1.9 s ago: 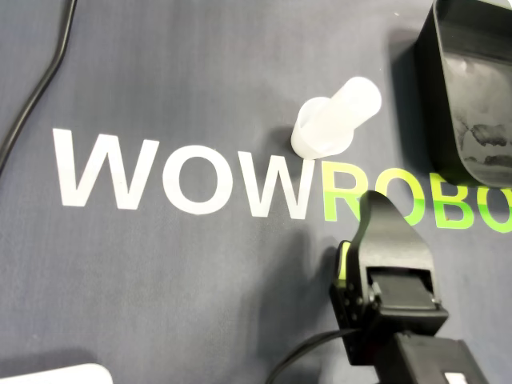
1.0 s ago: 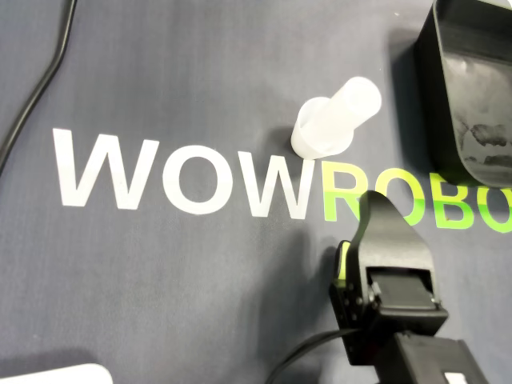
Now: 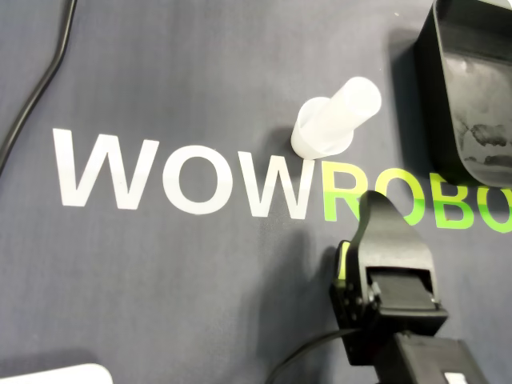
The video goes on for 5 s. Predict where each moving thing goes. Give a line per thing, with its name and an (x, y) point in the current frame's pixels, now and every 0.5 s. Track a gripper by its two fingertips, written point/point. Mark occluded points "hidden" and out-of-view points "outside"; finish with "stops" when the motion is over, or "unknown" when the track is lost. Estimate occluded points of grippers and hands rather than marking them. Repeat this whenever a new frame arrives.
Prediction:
gripper: (342, 212)/(334, 241) (342, 212)/(334, 241) (341, 212)/(334, 241) (342, 212)/(334, 241) (341, 212)/(333, 241) (346, 206)/(337, 235) (365, 168)/(357, 199) (394, 118)/(418, 141) (356, 90)/(398, 98) (335, 74)/(376, 80) (323, 62)/(363, 67)

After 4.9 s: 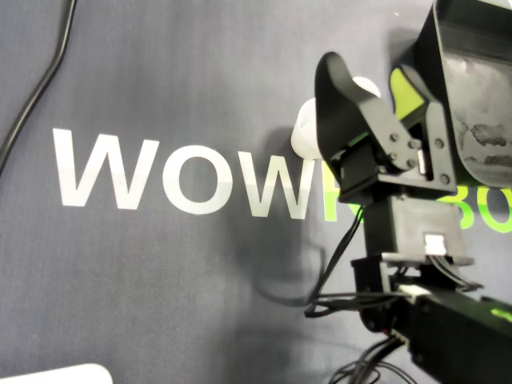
translucent plastic cup: (322, 128) (322, 128) (322, 128) (322, 128) (320, 129) (315, 132) (313, 136) stops
gripper: (327, 58)/(367, 64) (313, 67)/(352, 71) (307, 74)/(338, 76) (311, 81)/(334, 82) (314, 84)/(326, 86) (309, 88)/(316, 89) (319, 70)/(327, 71) (332, 49)/(338, 50) (308, 81)/(328, 83) (299, 105)/(319, 106) (310, 105)/(317, 105)

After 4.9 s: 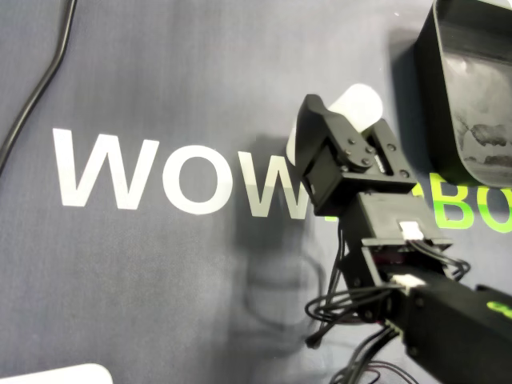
white plastic tube: (340, 121) (356, 93) (394, 60) (490, 14) hidden hidden hidden hidden hidden (494, 38) (465, 40)
gripper: (307, 105)/(317, 105) (307, 98)/(312, 99) outside outside outside outside outside outside outside outside outside

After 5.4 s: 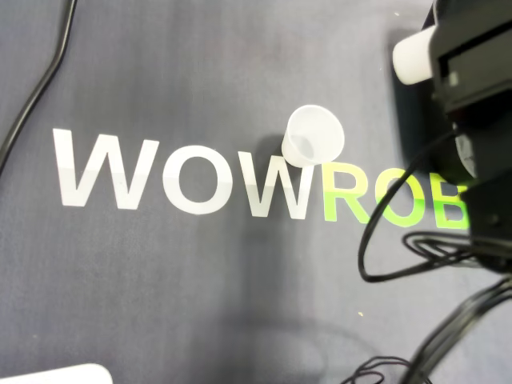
white plastic tube: (456, 42) (419, 34) (379, 63) (357, 87) (339, 99) (331, 103) (329, 101) (328, 98) (333, 107) (338, 116) (338, 115)
gripper: outside outside (330, 55)/(337, 55) (319, 65)/(326, 65) (304, 86)/(311, 86) (299, 73)/(306, 72) (302, 68)/(308, 68) (299, 67)/(310, 67) (284, 86)/(316, 84) (309, 73)/(344, 73) (392, 10)/(412, 41)

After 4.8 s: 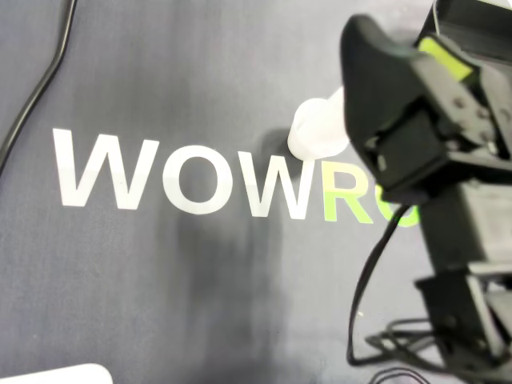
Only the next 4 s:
gripper: (343, 30)/(383, 35) (417, 79)/(403, 117) (337, 220)/(330, 246) (335, 221)/(327, 247) stops

